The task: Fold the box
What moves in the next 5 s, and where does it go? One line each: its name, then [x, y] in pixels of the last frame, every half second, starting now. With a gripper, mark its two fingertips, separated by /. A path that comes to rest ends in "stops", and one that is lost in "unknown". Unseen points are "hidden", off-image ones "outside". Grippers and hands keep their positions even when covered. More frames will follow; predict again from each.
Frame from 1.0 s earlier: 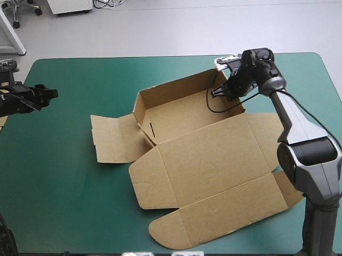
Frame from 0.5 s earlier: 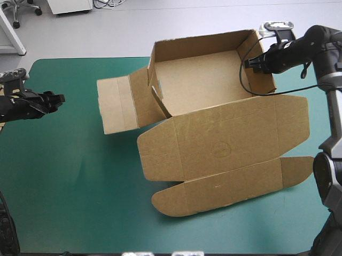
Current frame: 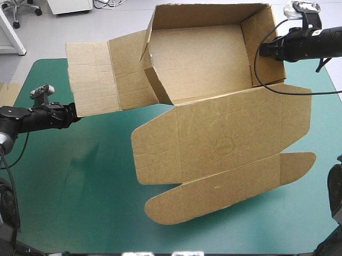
brown cardboard box: [204, 107] [202, 108] [210, 116] [218, 119] [216, 119] [207, 122] [198, 126] [191, 129] [183, 132] [184, 137] [184, 142]
left gripper: [90, 112]/[90, 109] [107, 104]/[106, 100] [129, 89]/[129, 86] [149, 77]/[149, 73] [158, 72]/[158, 67] [158, 72]/[158, 68] [157, 72]/[157, 68] [151, 75]/[151, 71] [145, 79]/[145, 76] [143, 87]/[143, 83] [141, 94]/[141, 90]
right gripper: [262, 53]/[266, 53] [260, 54]/[264, 54] [258, 60]/[261, 60] [257, 65]/[261, 64] [254, 67]/[258, 67] [245, 71]/[248, 71] [235, 75]/[239, 75] [230, 78]/[233, 77] [223, 81]/[227, 80] [222, 86]/[226, 86] [220, 92]/[224, 92]

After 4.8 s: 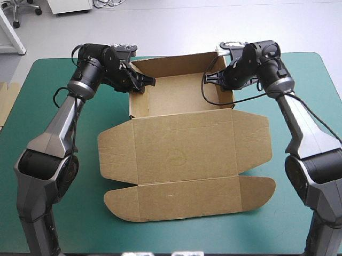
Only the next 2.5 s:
brown cardboard box: [184, 140] [182, 145] [180, 150] stops
left gripper: [142, 91]/[142, 87] [141, 97]/[140, 93] [139, 103]/[138, 99] [139, 102]/[137, 99] [140, 97]/[139, 94] [141, 93]/[140, 89]
right gripper: [221, 90]/[225, 89] [219, 95]/[222, 95] [216, 101]/[219, 101] [214, 101]/[218, 100] [213, 96]/[219, 95] [212, 91]/[220, 89]

